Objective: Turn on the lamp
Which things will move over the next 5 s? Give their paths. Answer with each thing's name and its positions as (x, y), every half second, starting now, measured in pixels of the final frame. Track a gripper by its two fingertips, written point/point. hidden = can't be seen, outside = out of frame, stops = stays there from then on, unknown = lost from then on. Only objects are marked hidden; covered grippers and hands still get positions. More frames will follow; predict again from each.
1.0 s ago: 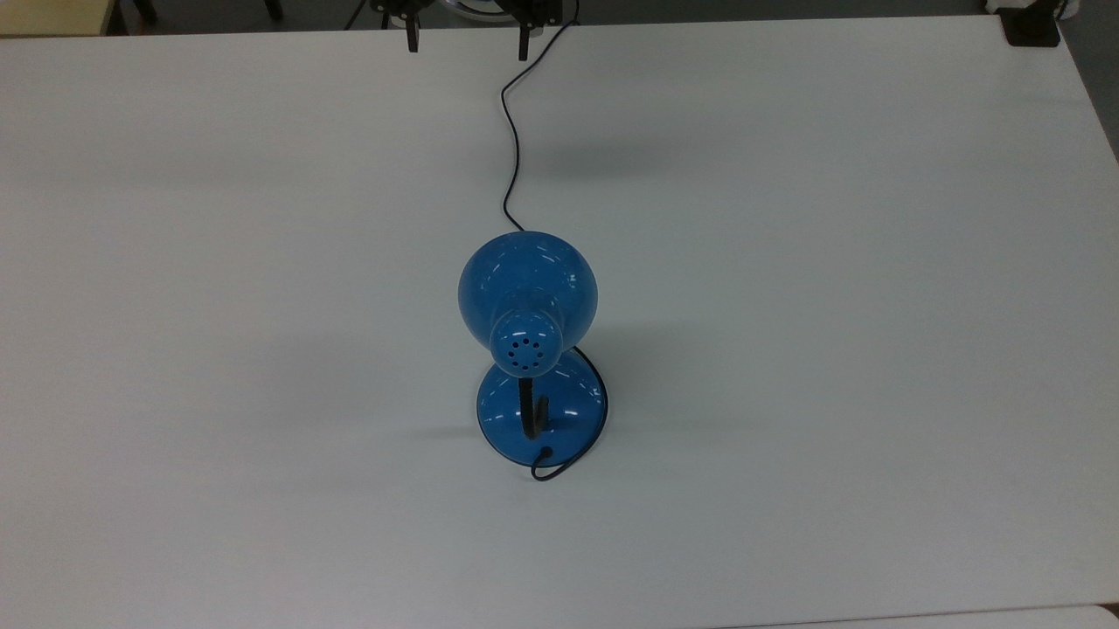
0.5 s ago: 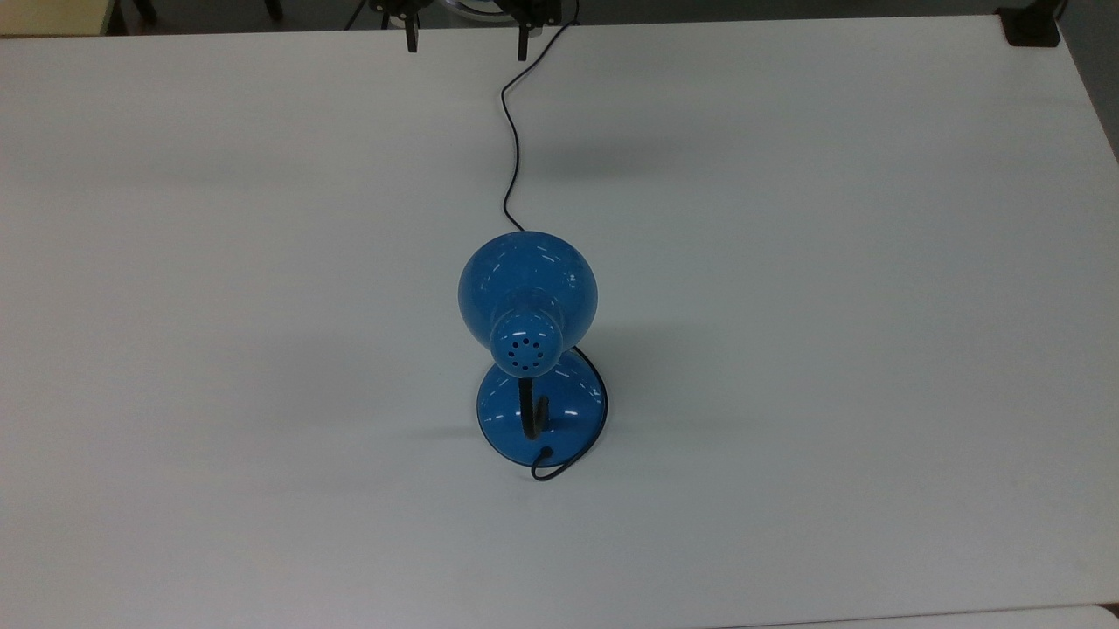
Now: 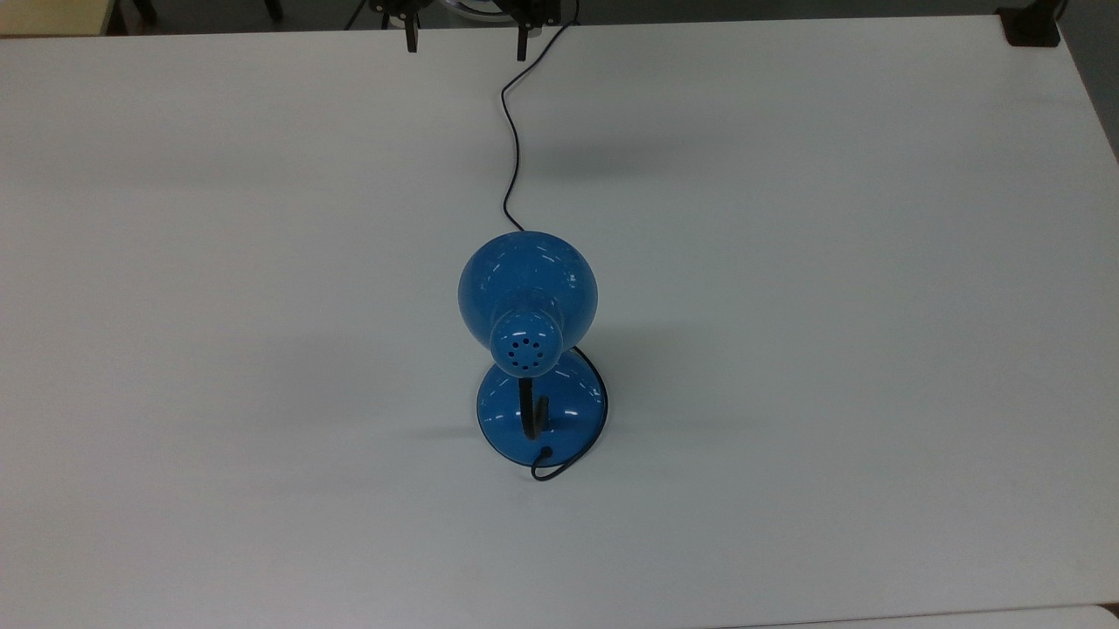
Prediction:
robot gripper: (413, 51)/(521, 58) (443, 63)/(493, 66) (463, 66)/(472, 66) (462, 67)/(470, 67) (468, 80)/(477, 80) (489, 110)/(497, 110) (504, 200)/(513, 200) (511, 262)/(520, 262) (525, 312)/(533, 312) (529, 356)/(538, 356) (531, 363)/(540, 363)

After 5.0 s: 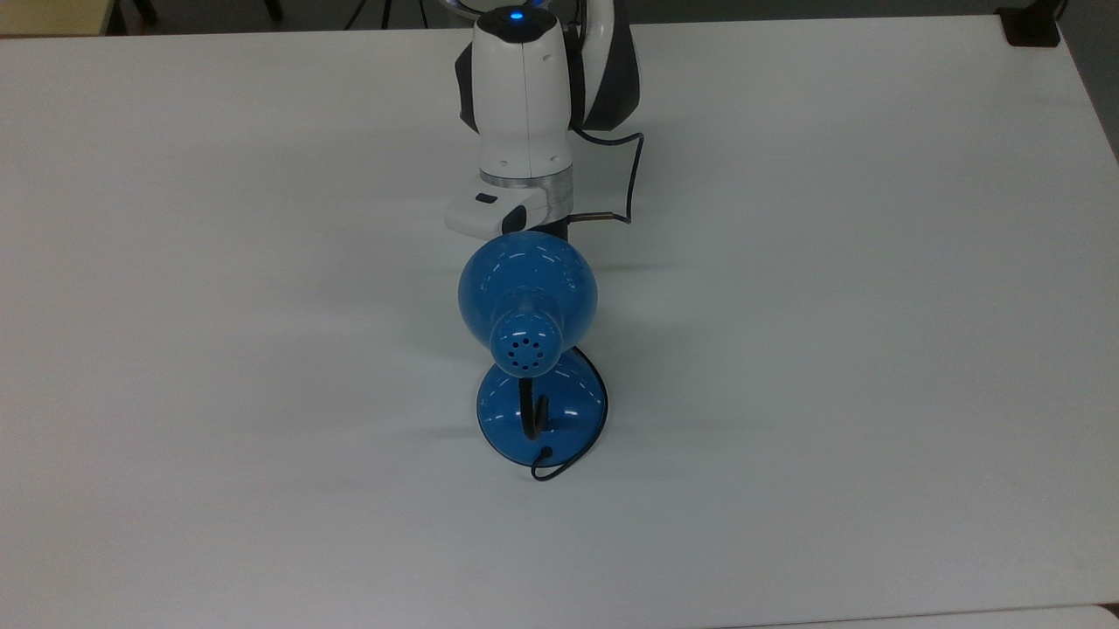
robot gripper: (532, 363)/(540, 363) (533, 366)/(542, 366) (533, 369)/(542, 369) (531, 350)/(540, 350) (526, 291)/(534, 291) (516, 186)/(524, 186) (504, 100)/(513, 100) (485, 79)/(494, 79) (458, 58)/(466, 58) (453, 58)/(464, 58) (444, 56)/(488, 60)

